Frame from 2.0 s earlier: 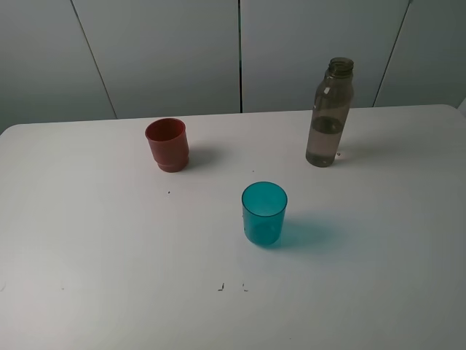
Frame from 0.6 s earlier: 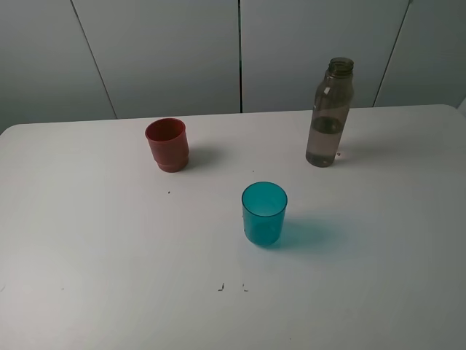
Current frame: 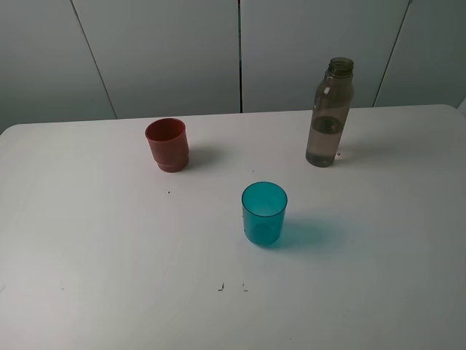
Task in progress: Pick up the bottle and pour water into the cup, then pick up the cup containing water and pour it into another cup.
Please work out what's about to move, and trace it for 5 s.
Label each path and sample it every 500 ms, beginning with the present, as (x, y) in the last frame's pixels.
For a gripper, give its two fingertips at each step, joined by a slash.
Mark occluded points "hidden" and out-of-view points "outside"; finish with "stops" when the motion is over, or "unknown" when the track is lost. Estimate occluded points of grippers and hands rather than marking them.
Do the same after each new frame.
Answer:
black robot gripper: outside outside outside outside (385, 128)/(387, 118) (357, 139)/(365, 130) (329, 150)/(343, 141) (309, 145)/(335, 140) (308, 146)/(340, 145) (306, 137)/(342, 138) (303, 127)/(341, 128)

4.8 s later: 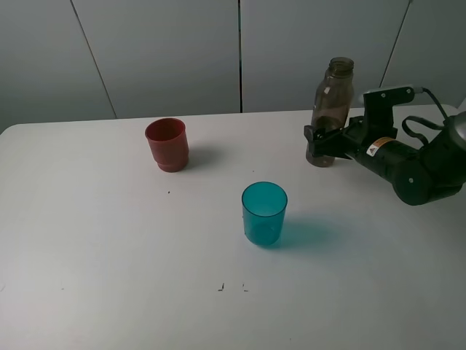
smoky transparent bottle: (329, 113) (329, 113) (329, 113) (329, 113) (330, 112) (325, 105) (315, 90) (317, 100) (311, 107) (305, 116) (301, 124)
black robot gripper: (304, 128)/(342, 129) (300, 125)/(339, 124) (300, 122)/(339, 121) (298, 120)/(338, 119) (301, 121)/(337, 119) (299, 117)/(331, 113) (288, 108)/(320, 97) (288, 123)/(322, 104) (286, 131)/(317, 102) (290, 136)/(309, 100) (295, 140)/(301, 98)

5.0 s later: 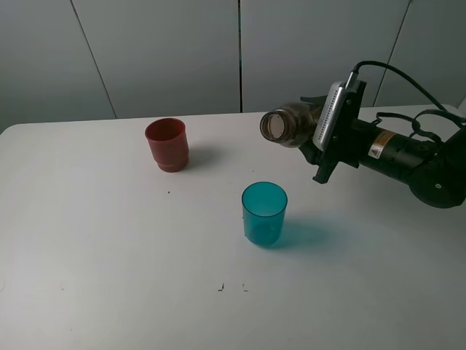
black robot gripper: (295, 140)/(301, 98) (301, 142)/(299, 99) (304, 142)/(299, 99) (307, 141)/(300, 98) (309, 141)/(300, 99) (311, 140)/(298, 100) (314, 139)/(297, 100) (316, 137)/(299, 99) (318, 136)/(299, 98) stops

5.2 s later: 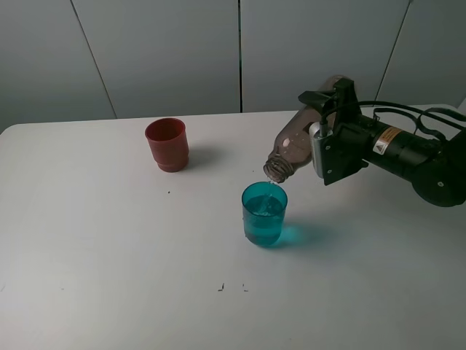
smoky transparent bottle: (306, 130) (303, 131) (302, 135) (309, 117) (325, 92) (324, 79) (319, 87) (313, 95) (307, 101) stops
black robot gripper: (320, 133)/(298, 97) (316, 135)/(296, 98) (309, 143)/(297, 102) (293, 136)/(311, 101) (293, 111)/(328, 98) (292, 94)/(327, 90) (289, 101)/(322, 98) (286, 108)/(318, 105) (281, 113)/(317, 109) (279, 121)/(321, 114) (291, 131)/(328, 122)

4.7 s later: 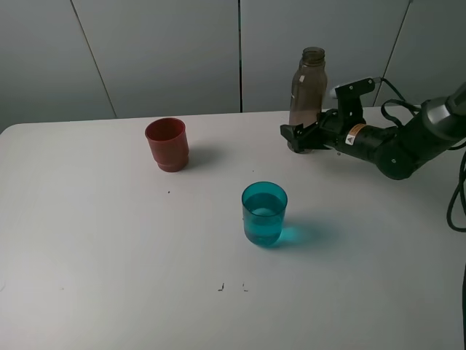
black robot gripper: (280, 127)/(322, 119) (299, 135)/(334, 125) (321, 145)/(347, 133) (340, 188)/(374, 168) (320, 225)/(363, 191) (297, 237)/(327, 193) (282, 242)/(298, 194) (274, 235)/(288, 185) (262, 235)/(275, 183) (250, 239)/(263, 186) (245, 238)/(258, 187)

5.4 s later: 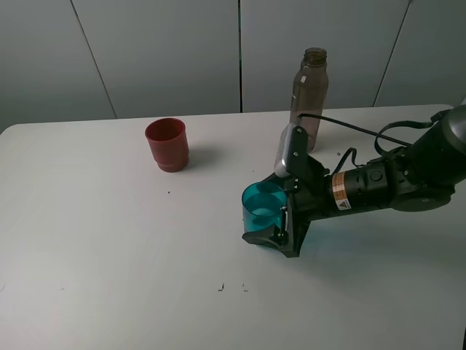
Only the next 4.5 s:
teal transparent cup: (264, 213) (264, 213) (264, 211) (266, 205) (262, 189) (248, 155) (231, 116) (214, 82) (198, 73) (190, 77)
black robot gripper: (242, 236)/(256, 186) (242, 234)/(257, 187) (244, 229)/(258, 190) (247, 223)/(260, 185) (241, 206)/(258, 171) (226, 164)/(249, 137) (210, 115)/(237, 98) (193, 73)/(223, 65) (177, 65)/(206, 58) (170, 72)/(197, 63)

